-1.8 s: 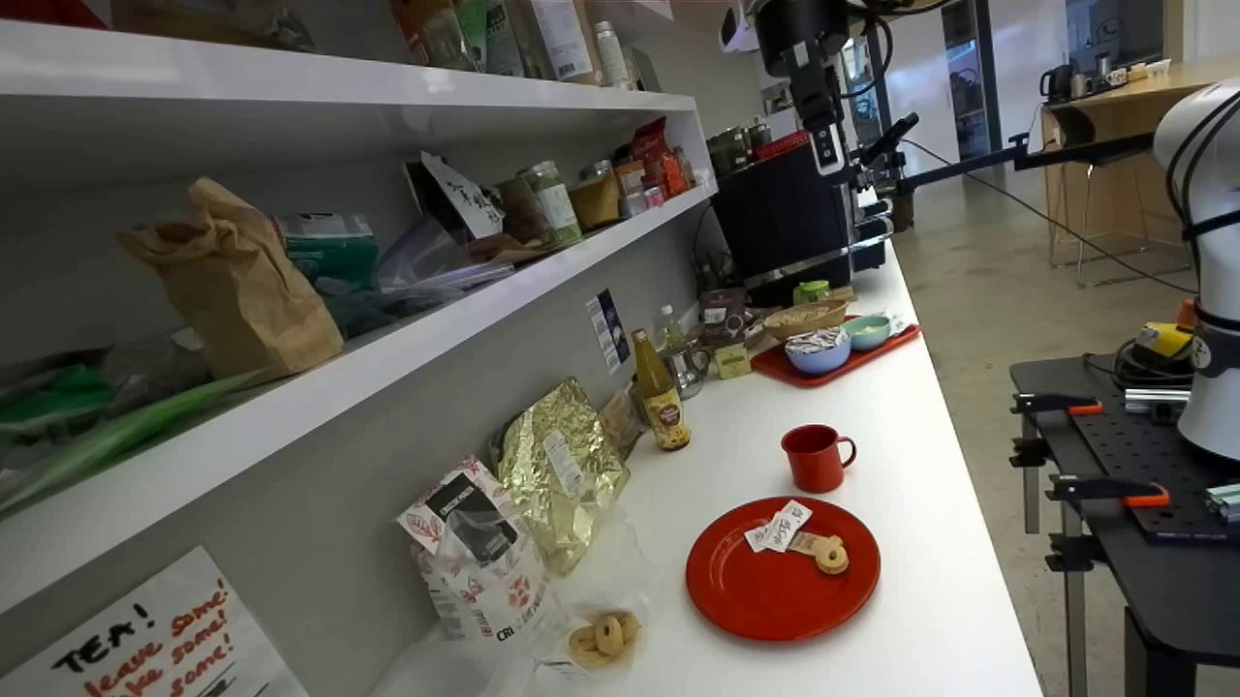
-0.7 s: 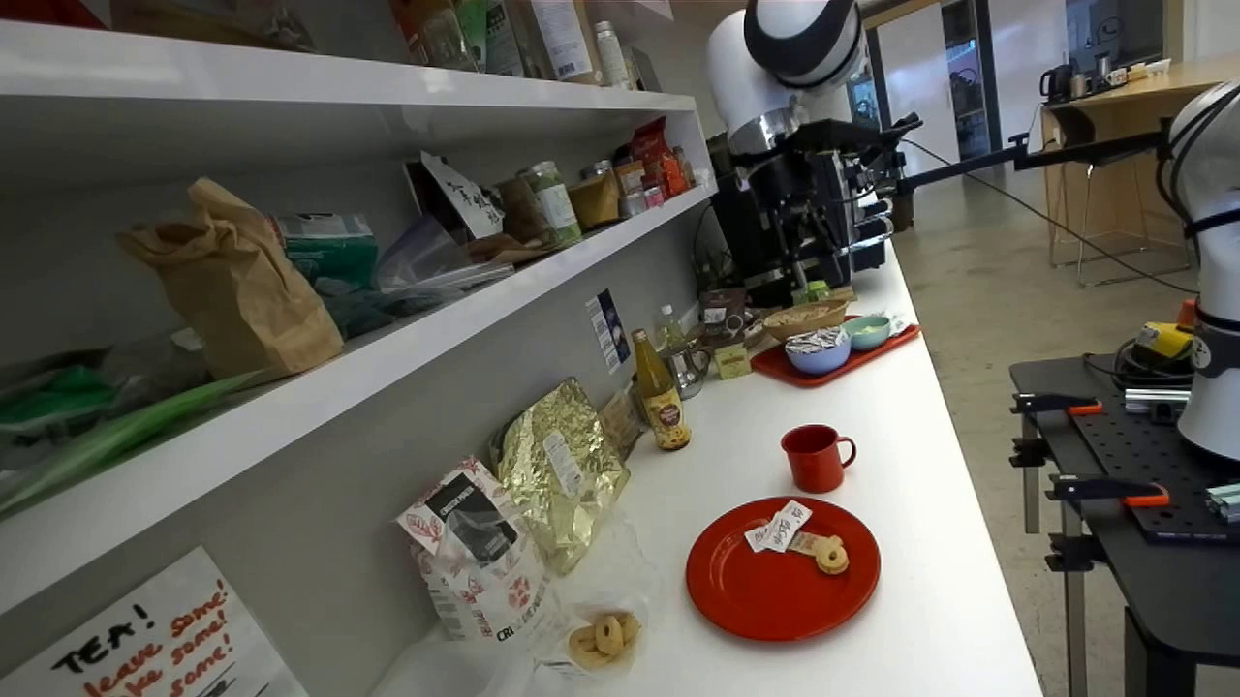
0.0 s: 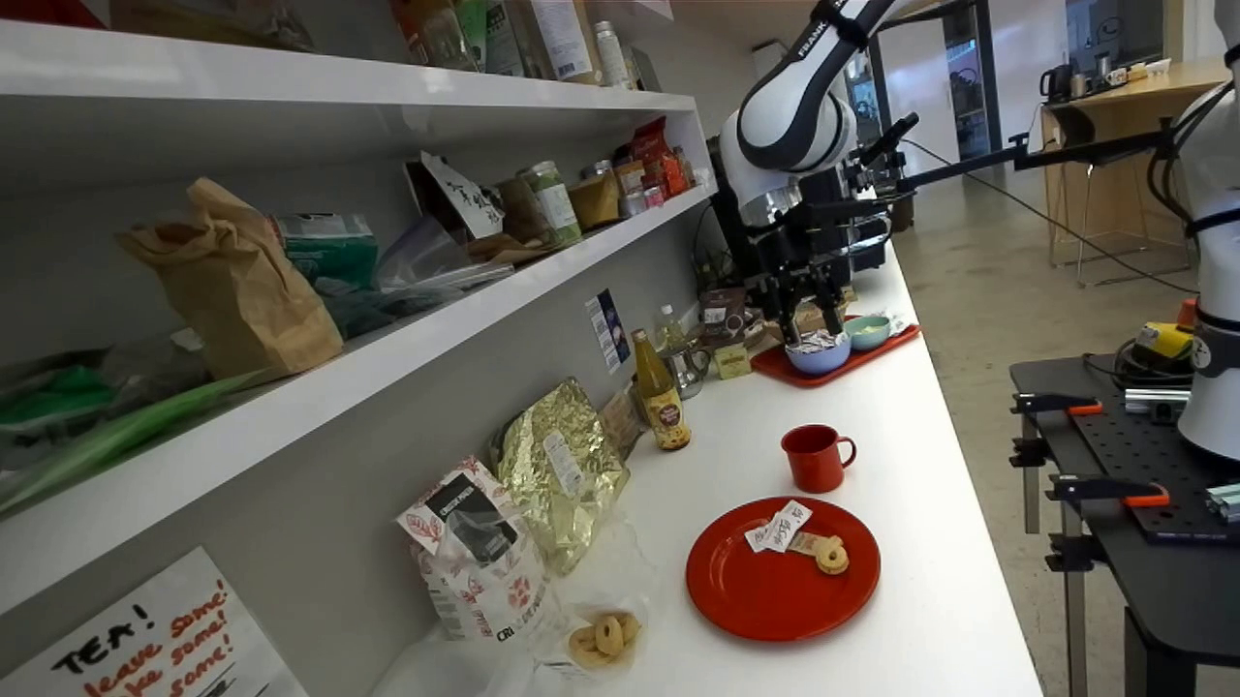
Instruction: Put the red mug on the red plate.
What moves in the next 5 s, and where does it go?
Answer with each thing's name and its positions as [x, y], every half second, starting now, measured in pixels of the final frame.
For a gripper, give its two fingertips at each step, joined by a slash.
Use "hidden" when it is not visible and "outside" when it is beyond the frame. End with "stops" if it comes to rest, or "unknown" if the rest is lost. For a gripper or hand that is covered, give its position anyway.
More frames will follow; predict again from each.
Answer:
red mug: [816, 459] [816, 459] [816, 459] [816, 459] [816, 459] [816, 459] [815, 461] [814, 463] [815, 469] [806, 470] [786, 450]
gripper: [836, 334]/[799, 348] [836, 359]/[799, 374] [845, 380]/[812, 403] [832, 383]/[800, 408] [826, 396]/[792, 420] [834, 415]/[800, 440] [839, 432]/[809, 454] [840, 453]/[829, 461] [833, 459]/[831, 460] [825, 461]/[824, 463] [803, 437]/[802, 439]

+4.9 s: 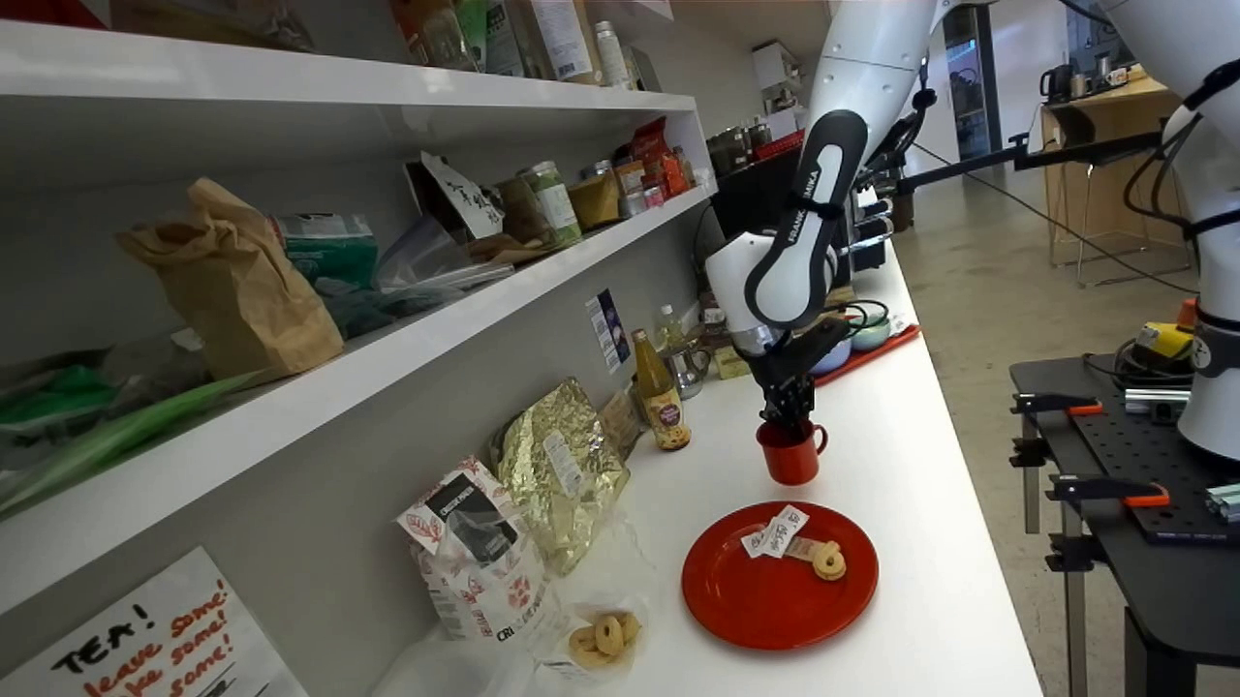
red mug: [790, 451] [758, 442] [729, 467] [732, 499] [740, 531] [748, 543] [756, 547] [755, 547] [754, 549] [759, 564] [765, 574]
gripper: [807, 441]/[805, 443] [776, 430]/[774, 431] [743, 453]/[741, 455] [760, 521]/[758, 524] [762, 527]/[761, 530] [759, 522]/[758, 525] [773, 527]/[771, 529] [774, 525]/[772, 527] [771, 528]/[770, 530] [778, 543]/[776, 546] [787, 552]/[783, 557]

